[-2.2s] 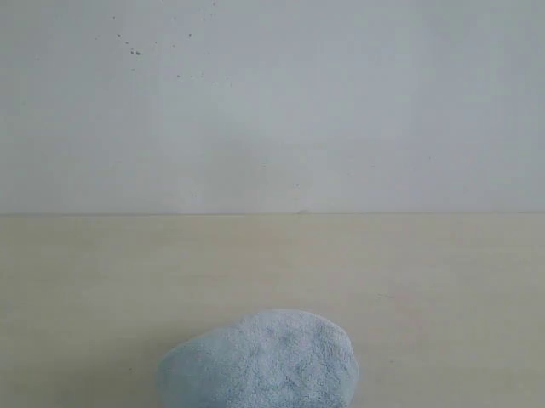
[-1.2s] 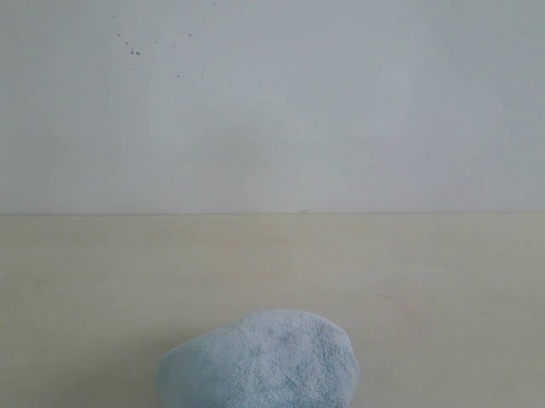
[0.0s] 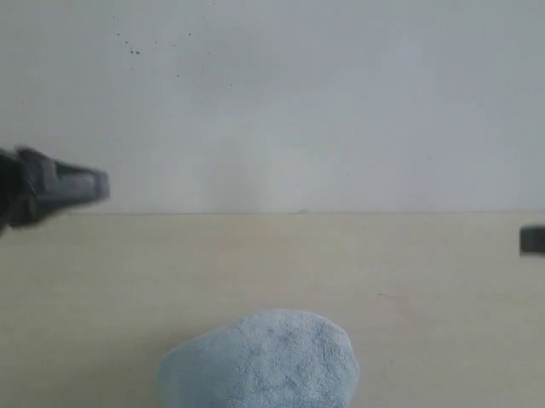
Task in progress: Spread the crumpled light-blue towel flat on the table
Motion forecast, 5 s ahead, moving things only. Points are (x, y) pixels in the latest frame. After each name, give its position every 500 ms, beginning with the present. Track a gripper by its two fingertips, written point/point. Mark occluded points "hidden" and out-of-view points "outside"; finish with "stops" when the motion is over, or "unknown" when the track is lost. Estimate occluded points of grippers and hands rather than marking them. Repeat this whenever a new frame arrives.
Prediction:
light-blue towel: (264, 365) (264, 365) (264, 365) (264, 365) (264, 365) (259, 366) (247, 368) (271, 342) (233, 368) (221, 380) (224, 375)
robot's left gripper: (110, 184)/(112, 183) (18, 241)/(22, 241) (115, 258)/(118, 259) (155, 347)/(199, 357) (187, 305)/(226, 310) (188, 307)/(226, 315) (190, 306)/(228, 313) (210, 259)/(235, 258) (214, 260)/(238, 259) stops
robot's right gripper: outside (396, 385)/(396, 385) (391, 348)/(393, 346) (346, 373)/(415, 353) (336, 339)/(385, 332) (309, 357)/(350, 354) (297, 352)/(299, 352) (332, 204)/(333, 205) (249, 335)/(286, 319) (250, 364)/(291, 352) (249, 376)/(252, 376)

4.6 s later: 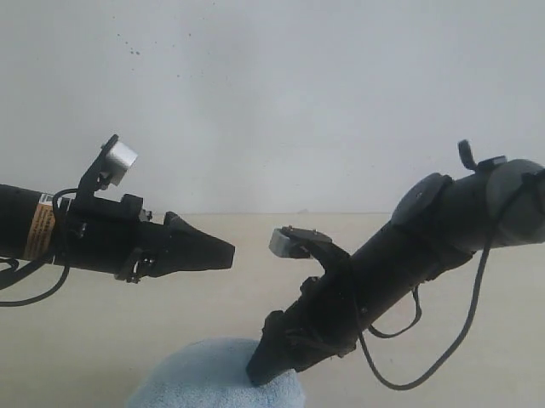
light-blue towel: (221, 380) (225, 374) (270, 349) (287, 339) (286, 351) (309, 359) (313, 364) (313, 364) (313, 364) (303, 366) (307, 347)
robot's left gripper: (214, 260)/(239, 259) (214, 260)/(239, 259) (214, 259)/(239, 255) (213, 255)/(237, 251) (161, 212)/(179, 192) (188, 187)/(191, 182) (283, 275)/(285, 275) (82, 219)/(86, 218) (121, 243)/(147, 244) (163, 272)/(205, 272) (176, 269)/(180, 270)
robot's right gripper: (249, 376)/(289, 364) (254, 358)/(257, 358) (366, 248)/(369, 247) (244, 348)/(265, 334) outside/(194, 391) (245, 345)/(276, 298) (410, 270)/(425, 264) (327, 333)/(350, 331) (345, 355)/(368, 350) (324, 355)/(355, 354) (331, 274)/(333, 274)

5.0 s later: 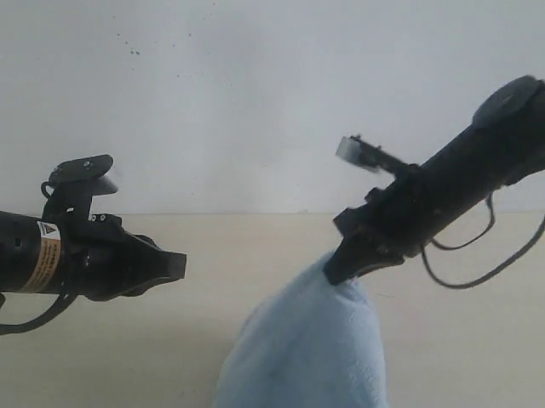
light-blue towel: (307, 347) (370, 212) (335, 261) (299, 309) (264, 357) (264, 357) (264, 357) (264, 357) (265, 356) (291, 346) (370, 338)
robot's left gripper: (176, 269)/(180, 270) (180, 258)/(183, 258) (124, 212)/(127, 213) (107, 197)/(110, 198) (88, 189)/(91, 190) (240, 272)/(242, 273) (225, 277)/(252, 288) (111, 251)/(138, 259) (119, 257)/(133, 261) (206, 231)/(217, 235) (253, 283)/(261, 288)
robot's right gripper: (331, 274)/(333, 274) (307, 132)/(309, 132) (220, 304)/(242, 297) outside/(162, 390) (240, 338)/(272, 316) (267, 298)/(295, 278) (253, 301)/(286, 267) (239, 338)/(261, 297) (248, 344)/(253, 333) (366, 236)/(367, 236) (542, 201)/(543, 200)

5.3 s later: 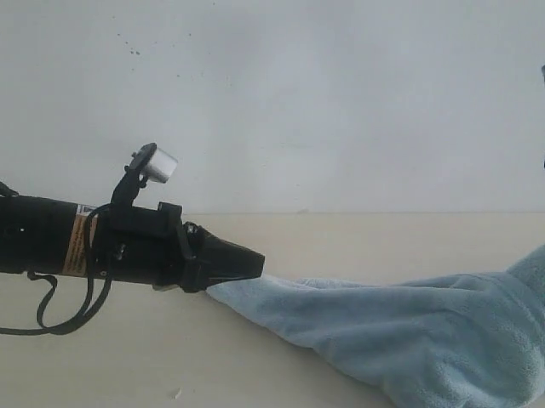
robot's left gripper: (259, 264)/(267, 268) (262, 258)/(269, 262) (263, 256)/(271, 260) (262, 257)/(270, 260) (262, 256)/(270, 260) (262, 255)/(270, 259) (262, 253)/(270, 257) (263, 248)/(271, 252) (191, 200)/(198, 202) (180, 197)/(188, 197) (188, 189)/(195, 188)
robot's right gripper: outside outside outside (510, 208)/outside (476, 274)/(517, 287) (414, 248)/(440, 274) (468, 310)/(508, 324) (418, 261)/(446, 287) (406, 262)/(406, 262) (476, 286)/(507, 297) (418, 256)/(431, 270)

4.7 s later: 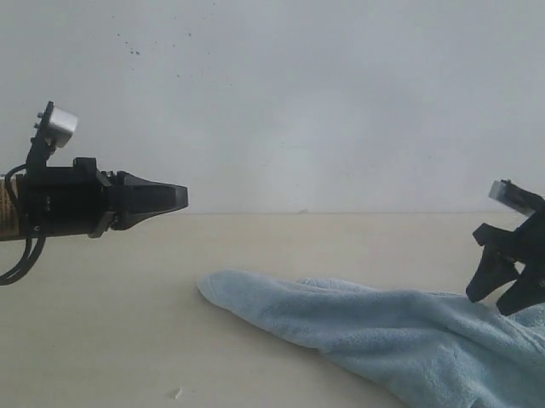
light-blue towel: (412, 337) (412, 337) (410, 335) (404, 330) (396, 332) (385, 345) (377, 353) (371, 356) stops
robot's left gripper: (184, 197)/(191, 196) (190, 187)/(196, 186) (190, 187)/(196, 186) (190, 187)/(196, 186) (193, 196)/(195, 196) (154, 159)/(155, 161) (61, 130)/(64, 132) outside (128, 209)/(130, 210) (230, 313)/(258, 371) (258, 385)/outside
robot's right gripper: (466, 296)/(497, 310) (427, 271)/(438, 280) (445, 309)/(478, 325) (430, 286)/(431, 287) (386, 255)/(387, 255) (305, 322)/(306, 321) outside outside (301, 358)/(330, 307) (422, 285)/(463, 293) (411, 291)/(450, 299)

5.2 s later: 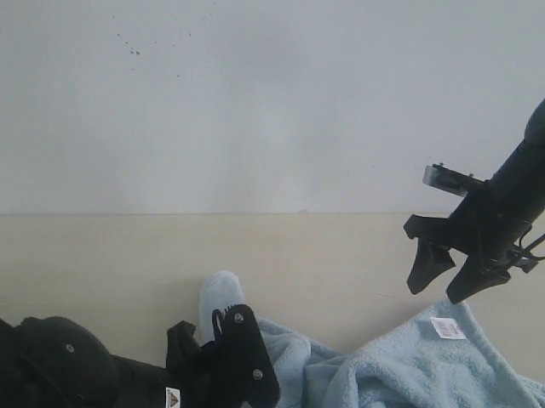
light-blue towel: (368, 359) (368, 359) (322, 358) (309, 360) (297, 362) (295, 362) stops
robot's left gripper: (240, 386)/outside outside (109, 316)/(112, 318) outside outside/(59, 395) outside/(46, 392) outside (29, 358)/(74, 382) (99, 342)/(143, 359) stops
robot's right gripper: (408, 290)/(447, 299) (407, 289)/(446, 298) (406, 285)/(445, 293) (406, 283)/(444, 292) (405, 280)/(443, 288) (406, 300)/(444, 309) (516, 347)/outside (478, 362)/(520, 361) outside outside (467, 406)/(468, 406)

